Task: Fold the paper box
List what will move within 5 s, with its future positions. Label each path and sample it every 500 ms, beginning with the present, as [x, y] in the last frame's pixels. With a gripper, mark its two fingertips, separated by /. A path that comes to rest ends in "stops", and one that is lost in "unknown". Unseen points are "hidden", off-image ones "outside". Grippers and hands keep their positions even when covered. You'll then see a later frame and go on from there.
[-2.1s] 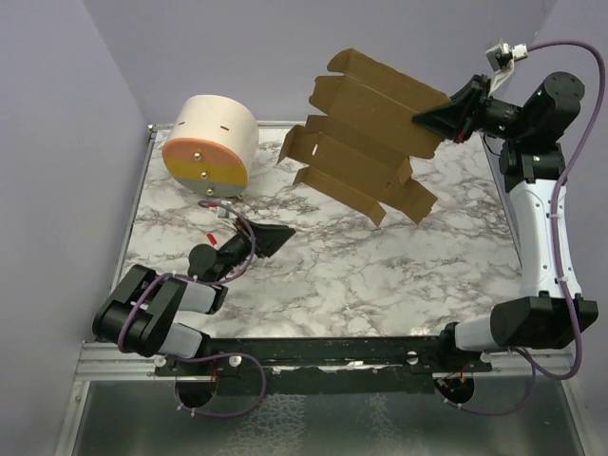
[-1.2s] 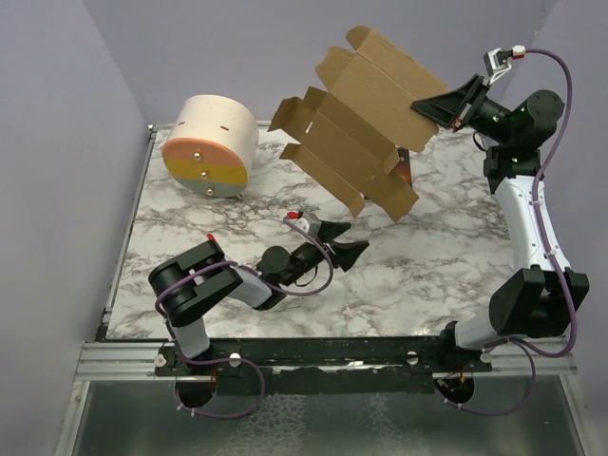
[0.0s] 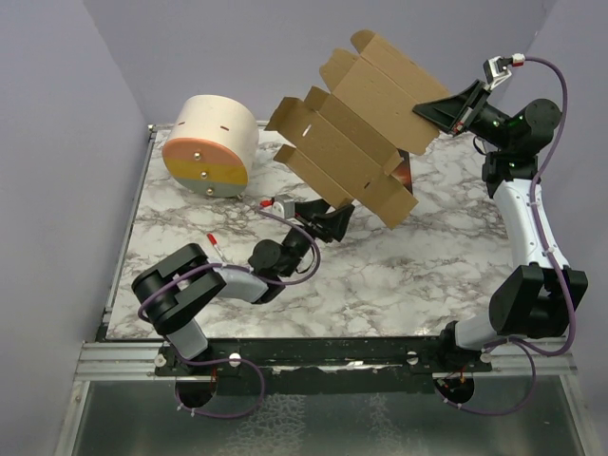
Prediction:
brown cardboard box blank: [358, 128] [358, 128] [357, 128] [357, 128] [368, 127] [379, 141] [374, 180] [367, 196] [365, 203] stops
robot's left gripper: [334, 196]/[352, 204] [332, 193]/[345, 196] [336, 194]/[343, 195] [339, 194]/[340, 194] [329, 202]/[337, 202] [258, 196]/[268, 200] [263, 165]/[265, 168] [289, 175]/[290, 182] [304, 187]/[305, 195] [310, 192]/[311, 202] [324, 191]/[324, 201]
robot's right gripper: [416, 105]/[416, 106] [416, 106]/[415, 107] [415, 108]/[415, 108] [415, 109]/[415, 109] [419, 108]/[419, 109] [425, 129]/[426, 128] [418, 169]/[418, 167] [411, 182]/[411, 180] [407, 187]/[407, 185] stops

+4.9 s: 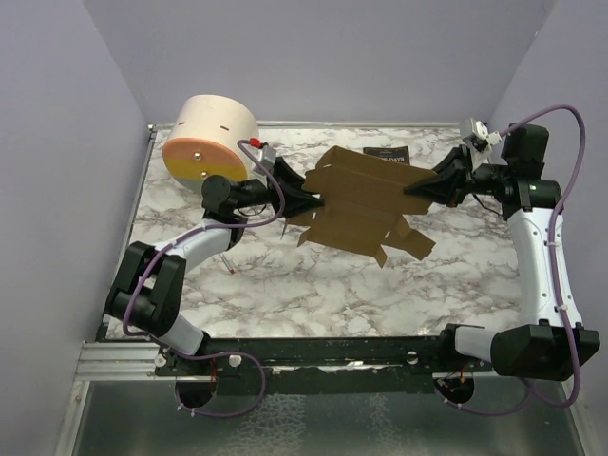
brown cardboard box blank: [364, 204] [364, 206] [363, 209] [363, 205] [363, 205] [362, 206] [360, 200] [342, 184] [342, 187] [344, 191] [345, 194]
robot's left gripper: [323, 190]/[323, 201] [327, 196]/[327, 200] [326, 198]/[326, 199] [278, 173]/[285, 194] [303, 152]/[316, 182] [326, 169]/[331, 182] [331, 177]/[331, 177] [299, 168]/[299, 168] [299, 172]/[299, 173] stops
robot's right gripper: [404, 188]/[404, 186] [404, 188]/[404, 186] [404, 186]/[404, 184] [403, 187]/[403, 185] [403, 187]/[403, 185] [402, 186]/[402, 184] [402, 191]/[402, 178] [421, 189]/[424, 169] [405, 195]/[406, 178] [395, 196]/[395, 187] [387, 202]/[386, 188]

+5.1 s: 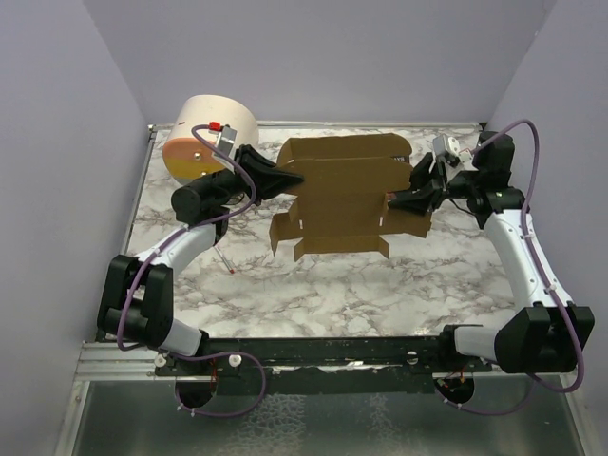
brown cardboard box blank: [346, 195] [347, 196] [349, 199] [349, 199] [342, 205] [339, 208] [340, 205] stops
robot's left gripper: [301, 175]/[301, 175] [303, 176]/[303, 176] [305, 176]/[305, 177] [306, 176]/[305, 176] [302, 180]/[302, 180] [303, 184]/[303, 184] [306, 183]/[306, 184] [306, 183]/[306, 183] [306, 183]/[306, 183] [306, 183]/[306, 183] [276, 159]/[281, 173]
robot's right gripper: [386, 203]/[385, 188] [382, 207]/[380, 194] [380, 205]/[379, 200] [379, 207]/[379, 203] [399, 206]/[397, 171] [396, 182]/[396, 149] [374, 192]/[374, 171] [371, 189]/[371, 176] [372, 186]/[372, 173] [372, 183]/[372, 181] [373, 184]/[374, 182]

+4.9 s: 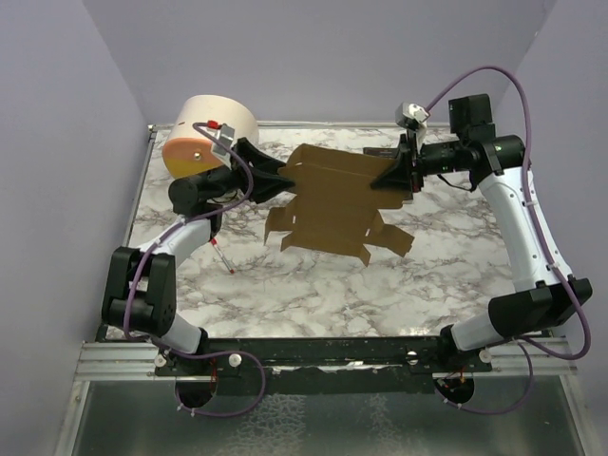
brown cardboard box blank: [338, 202] [348, 192] [358, 184] [357, 186] [356, 188] [354, 189] [352, 189] [352, 185] [353, 181] [349, 156] [346, 145]
robot's left gripper: [292, 166]/[293, 179] [280, 143]/[294, 153] [352, 132]/[372, 126] [370, 130]/[393, 122] [358, 112]/[387, 104] [348, 121]/[379, 116] [231, 171]/[261, 172] [236, 189]/[244, 187] [245, 199]/[258, 207] [268, 213]/[276, 216] [295, 201]/[302, 203]
robot's right gripper: [371, 184]/[372, 182] [384, 179]/[385, 177] [394, 174]/[395, 173] [394, 176]/[395, 175] [394, 176]/[395, 175] [394, 177]/[394, 175] [393, 176]/[393, 174] [393, 174]/[393, 172] [392, 172]/[392, 170] [394, 141]/[394, 140] [395, 135]/[395, 134]

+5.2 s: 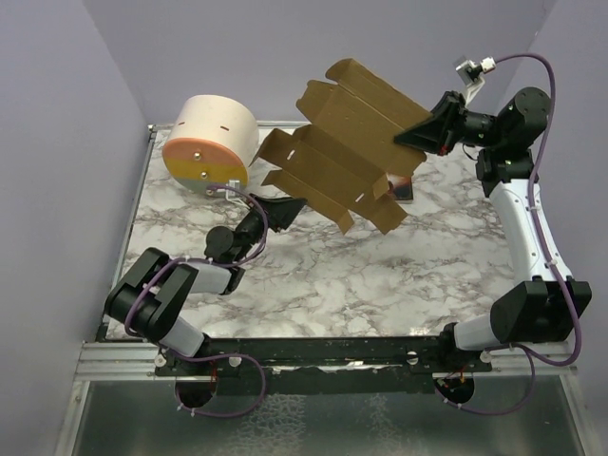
brown cardboard box blank: [346, 147] [342, 156] [338, 166] [340, 167] [352, 179] [363, 191] [365, 192] [364, 195] [349, 217] [344, 239] [345, 233]
robot's left gripper: [300, 196]/[305, 197] [304, 189]/[304, 189] [306, 184]/[306, 184] [304, 192]/[305, 192] [281, 214]/[290, 214] [245, 236]/[265, 231] [243, 221]/[264, 220] [238, 205]/[253, 207] [245, 219]/[256, 221] [252, 228]/[264, 229] [273, 229]/[290, 234]
robot's right gripper: [395, 135]/[395, 134] [393, 142]/[393, 141] [375, 167]/[375, 167] [383, 157]/[383, 156] [402, 165]/[402, 164] [404, 189]/[404, 187] [403, 191]/[403, 190] [403, 188]/[403, 186] [381, 201]/[381, 199] [374, 217]/[374, 215] [374, 206]/[375, 204]

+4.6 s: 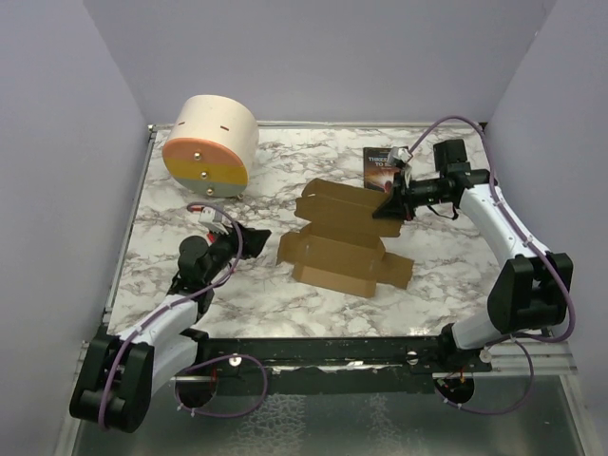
brown cardboard box blank: [343, 238] [345, 230] [347, 219] [346, 211] [342, 212] [341, 210] [339, 214] stops
robot's left gripper: [257, 229]/[270, 230] [270, 228]/[288, 232] [281, 228]/[282, 228] [284, 205]/[284, 205] [282, 216]/[282, 216] [280, 224]/[280, 224] [278, 226]/[278, 226] [271, 227]/[278, 232] [250, 213]/[264, 216] [263, 210]/[270, 211] [282, 205]/[288, 207]
robot's right gripper: [374, 214]/[374, 213] [374, 205]/[375, 204] [374, 205]/[374, 203] [372, 186]/[373, 184] [370, 209]/[370, 207] [366, 205]/[366, 204] [366, 211]/[366, 209] [366, 215]/[366, 214] stops

